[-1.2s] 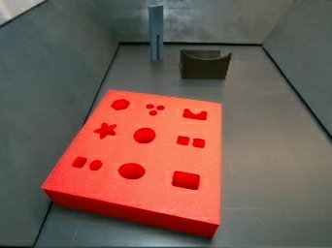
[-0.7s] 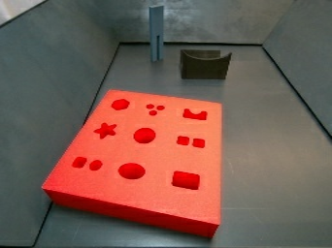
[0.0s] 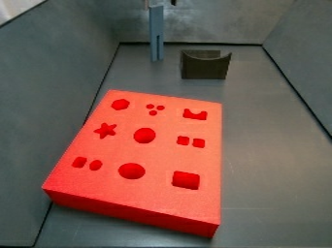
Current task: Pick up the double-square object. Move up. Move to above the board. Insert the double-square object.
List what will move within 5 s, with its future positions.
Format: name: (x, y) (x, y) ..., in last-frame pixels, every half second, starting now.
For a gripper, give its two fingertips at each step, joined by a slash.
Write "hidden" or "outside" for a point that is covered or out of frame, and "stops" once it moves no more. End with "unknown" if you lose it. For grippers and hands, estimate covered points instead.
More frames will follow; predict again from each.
blue double-square peg: (157, 33) (157, 33) (157, 33) (157, 32) (157, 30) (158, 29) (157, 20) (156, 10) (156, 3) (156, 5) (154, 8)
gripper: (173, 6)/(148, 10) (171, 13)/(148, 17) (169, 19)/(146, 24) (163, 20)/(152, 23) (161, 20)/(151, 23) (163, 14)/(153, 17) outside outside outside outside outside

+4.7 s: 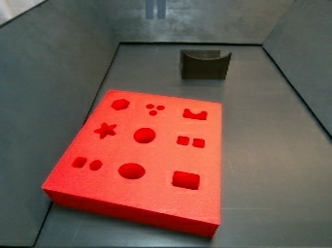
blue double-square peg: (155, 6) (153, 9) (155, 11) (175, 36) (190, 73) (195, 93) (196, 96) (199, 97) (198, 95) (195, 105) (192, 115)
gripper: outside outside outside outside (216, 64)/(184, 62) (212, 80)/(182, 77) (216, 83)/(186, 81) (214, 83)/(184, 81) (215, 81)/(185, 78) (211, 93)/(183, 90) (207, 108)/(181, 104)

